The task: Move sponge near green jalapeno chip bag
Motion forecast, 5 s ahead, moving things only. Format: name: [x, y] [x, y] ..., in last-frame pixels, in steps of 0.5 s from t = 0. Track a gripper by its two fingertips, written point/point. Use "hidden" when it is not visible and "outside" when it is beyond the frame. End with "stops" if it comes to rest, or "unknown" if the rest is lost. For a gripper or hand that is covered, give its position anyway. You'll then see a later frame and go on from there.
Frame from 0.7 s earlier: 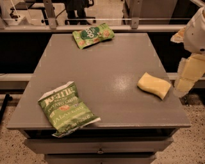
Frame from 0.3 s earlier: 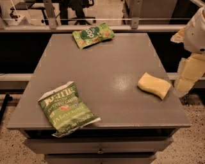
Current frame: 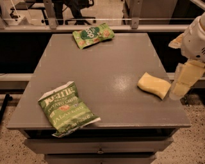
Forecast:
yellow sponge: [154, 86] [154, 86] [154, 86] [154, 86] [154, 86] [156, 80] [156, 78] [151, 79] [133, 84] [113, 89] [103, 91]
white robot gripper with yellow fingers: [174, 97]/[170, 45] [163, 102]/[166, 58] [154, 104]/[162, 66] [148, 103]/[159, 72] [147, 94]/[153, 78] [150, 88]/[155, 73] [151, 85]/[155, 71] [146, 86]/[150, 72] [129, 92]/[130, 75] [110, 99]/[109, 79] [101, 101]/[100, 82]

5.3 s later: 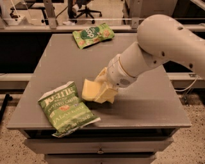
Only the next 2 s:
white robot gripper with yellow fingers: [96, 101]/[95, 82] [95, 102]/[93, 78] [96, 108]/[94, 71] [110, 104]/[108, 59] [128, 88]/[130, 49]

